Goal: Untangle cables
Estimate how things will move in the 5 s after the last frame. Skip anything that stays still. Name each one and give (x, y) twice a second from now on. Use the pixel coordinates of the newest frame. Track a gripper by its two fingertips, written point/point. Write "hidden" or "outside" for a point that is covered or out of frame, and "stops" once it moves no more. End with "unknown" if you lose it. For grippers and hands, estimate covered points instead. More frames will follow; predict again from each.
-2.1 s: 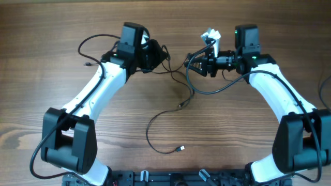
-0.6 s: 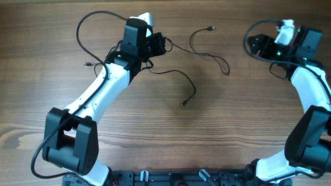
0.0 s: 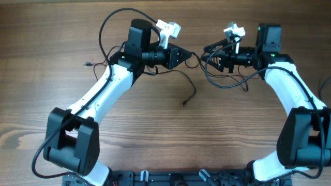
black cable with wide plug: (217, 70) (219, 71) (223, 73) (227, 75) (230, 77) (229, 78) (235, 82) (232, 83) (222, 83) (218, 85) (214, 85)
robot's left gripper: (191, 54)/(191, 54) (190, 55)/(190, 55) (188, 54)/(191, 54) (204, 59)/(213, 53) (202, 62)/(211, 55) (201, 63)/(209, 57) (176, 54)/(176, 54) (205, 67)/(212, 62) (196, 67)/(205, 58) (187, 60)/(187, 60) (186, 61)/(186, 61)
robot's right gripper: (202, 58)/(204, 50) (198, 55)/(198, 55) (225, 46)/(225, 46) (220, 48)/(220, 48) (217, 50)/(217, 50) (214, 52)/(214, 51) (229, 55)/(229, 55) (212, 53)/(212, 53) (205, 56)/(205, 56) (208, 59)/(212, 59) (199, 64)/(205, 63)

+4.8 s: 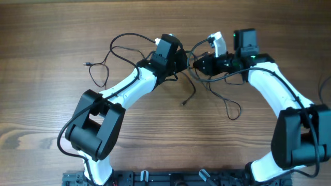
black cable with wide plug: (214, 84) (215, 85) (216, 86) (217, 86) (218, 88) (219, 89) (219, 90) (217, 90) (215, 91) (215, 90) (214, 87)
robot's left gripper: (187, 60)/(187, 60) (187, 62)/(187, 62) (195, 62)/(195, 62) (196, 63)/(196, 63) (200, 66)/(200, 66) (198, 68)/(198, 68) (200, 69)/(200, 69) (201, 69)/(201, 69) (186, 70)/(186, 70) (186, 69)/(186, 69) (193, 69)/(193, 69)
robot's right gripper: (195, 65)/(200, 63) (199, 63)/(205, 62) (201, 63)/(208, 63) (198, 63)/(203, 61) (203, 61)/(204, 60) (206, 63)/(213, 58) (203, 68)/(209, 63) (198, 63)/(198, 63) (230, 52)/(230, 52) (197, 67)/(208, 63) (195, 66)/(209, 65)

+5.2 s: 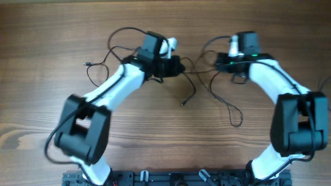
black cable with wide plug: (214, 86) (197, 72) (193, 72) (203, 84) (218, 96) hidden hidden (290, 42) (294, 40) stops
robot's left gripper: (184, 68)/(184, 68) (180, 40)/(180, 40) (181, 46)/(181, 46) (171, 55)/(179, 55) (144, 63)/(169, 59) (144, 63)/(168, 60) (144, 65)/(168, 62) (144, 65)/(168, 62) (87, 75)/(107, 58) (92, 79)/(111, 64) (100, 81)/(107, 77)
robot's right gripper: (219, 63)/(234, 67) (218, 62)/(228, 60) (197, 65)/(200, 47) (195, 75)/(195, 75) (224, 48)/(224, 48) (322, 18)/(323, 18) (302, 15)/(307, 15) (227, 25)/(246, 33) (201, 45)/(221, 53) stops

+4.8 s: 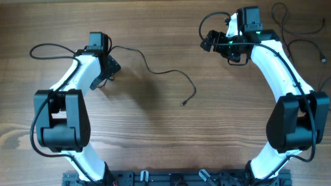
black cable with slim plugs: (137, 68) (144, 67) (156, 69) (156, 69) (165, 73) (174, 76) (201, 75) (208, 59) (235, 42) (247, 35) (248, 34)
robot's left gripper: (94, 83)/(112, 70) (132, 71)/(132, 71) (159, 73)/(178, 62) (70, 86)/(87, 66) stops
robot's right gripper: (202, 45)/(222, 53) (202, 45)/(222, 53) (202, 45)/(222, 53) (195, 26)/(213, 35) (144, 64)/(164, 57) (174, 69)/(174, 69) (197, 69)/(214, 73) (219, 58)/(219, 58) (272, 3)/(273, 2) (232, 11)/(258, 2) (202, 64)/(215, 56)

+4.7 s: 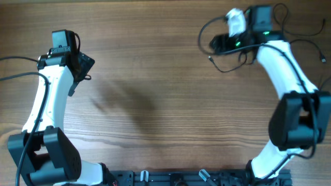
robot's right gripper: (210, 45)/(226, 41) (207, 62)/(210, 60) (228, 10)/(234, 8) (254, 8)/(290, 7) (270, 94)/(310, 95) (270, 94)/(310, 96) (270, 94)/(310, 96) (270, 94)/(310, 96) (279, 112)/(323, 114) (280, 167)/(323, 172) (262, 122)/(302, 119)

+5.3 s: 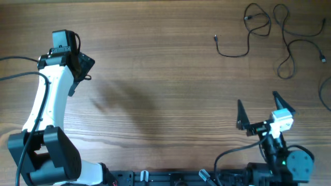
robot's left gripper: (70, 87)/(85, 66) (70, 87)/(85, 66) (70, 87)/(85, 66) (69, 84)/(85, 63) (66, 83)/(83, 62) (33, 108)/(55, 84) (53, 155)/(76, 130) (52, 183)/(75, 170) (51, 157)/(74, 146) (81, 99)/(104, 92) (85, 95)/(110, 90)
robot's right gripper: (239, 100)/(272, 91) (231, 98)/(260, 91) stops

